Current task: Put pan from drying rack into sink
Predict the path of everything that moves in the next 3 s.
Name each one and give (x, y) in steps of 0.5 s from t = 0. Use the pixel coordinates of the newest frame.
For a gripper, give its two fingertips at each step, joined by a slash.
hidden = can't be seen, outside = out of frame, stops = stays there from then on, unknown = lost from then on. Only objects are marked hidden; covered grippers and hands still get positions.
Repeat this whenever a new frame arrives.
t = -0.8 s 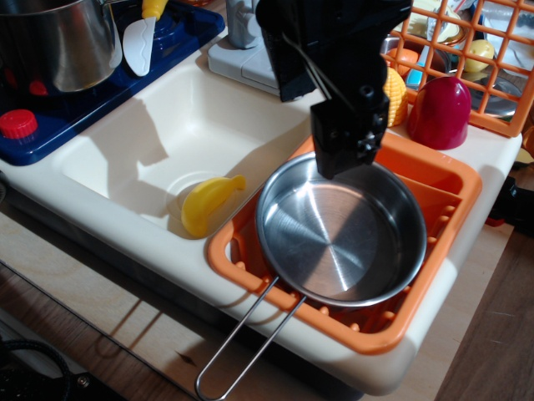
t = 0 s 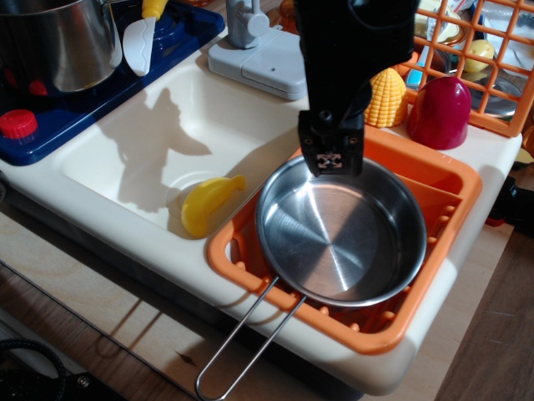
silver pan with wire handle: (337, 234) (337, 233) (337, 233) (338, 233) (323, 211) (278, 150) (233, 101)
black robot gripper: (335, 174)/(350, 113) (335, 199)/(355, 142) (334, 224)/(359, 171) (334, 221)/(354, 186) (320, 180)/(334, 164) (277, 108)/(292, 94) (227, 53)/(243, 41)

